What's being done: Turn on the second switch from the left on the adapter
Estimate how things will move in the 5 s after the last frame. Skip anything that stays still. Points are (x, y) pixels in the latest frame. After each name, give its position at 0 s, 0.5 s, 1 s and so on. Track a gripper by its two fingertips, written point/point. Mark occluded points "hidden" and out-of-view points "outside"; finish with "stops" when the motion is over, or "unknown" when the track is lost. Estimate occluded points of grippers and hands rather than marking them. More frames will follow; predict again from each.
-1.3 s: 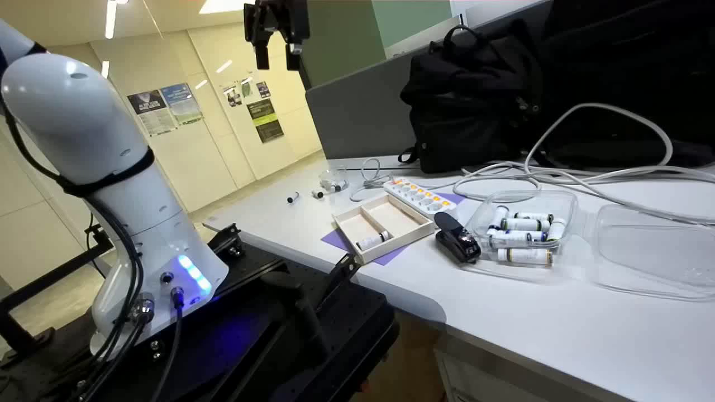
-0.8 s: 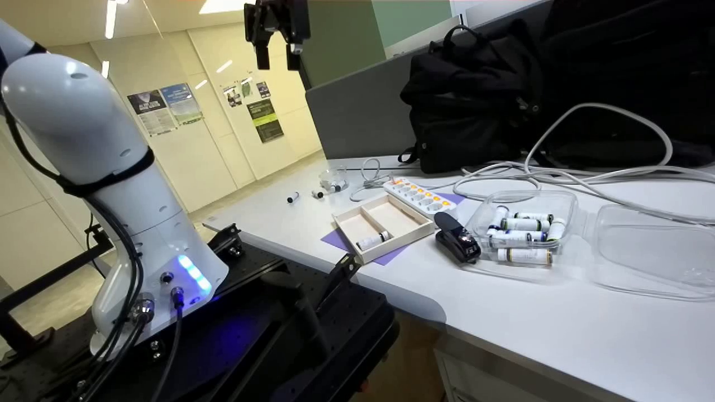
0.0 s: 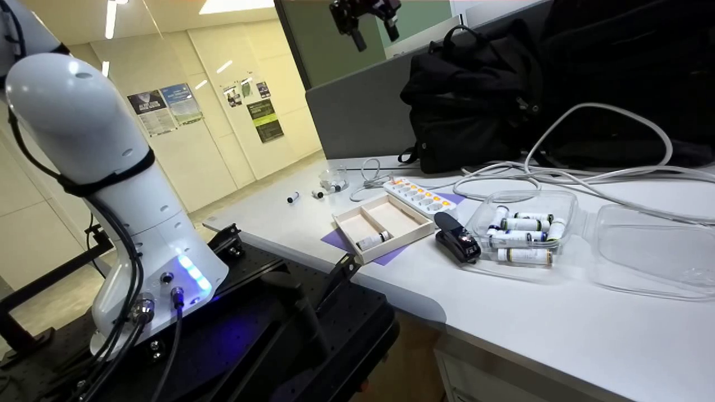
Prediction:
gripper: (395, 38)/(365, 49) (423, 47)/(394, 58) (423, 45)/(393, 56) (411, 97)/(391, 97) (398, 141)/(392, 140) (402, 162)/(402, 162) (403, 170)/(403, 170) (407, 173)/(407, 173) (410, 177)/(409, 177) stops

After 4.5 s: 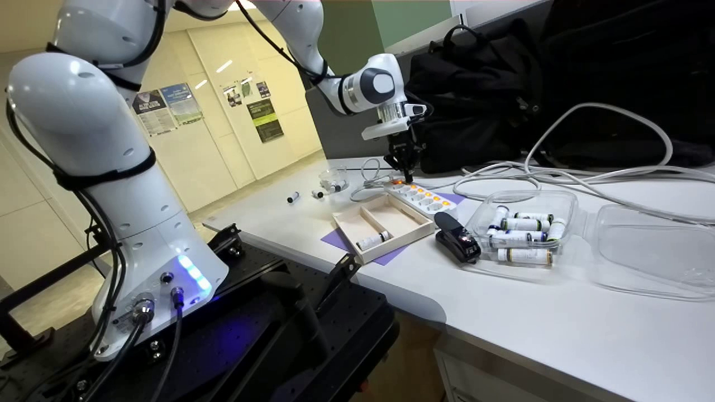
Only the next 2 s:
gripper: (410, 181)/(410, 181) (411, 181)/(411, 181) (411, 181)/(411, 181) (413, 184)/(413, 184) (413, 146)/(409, 146)

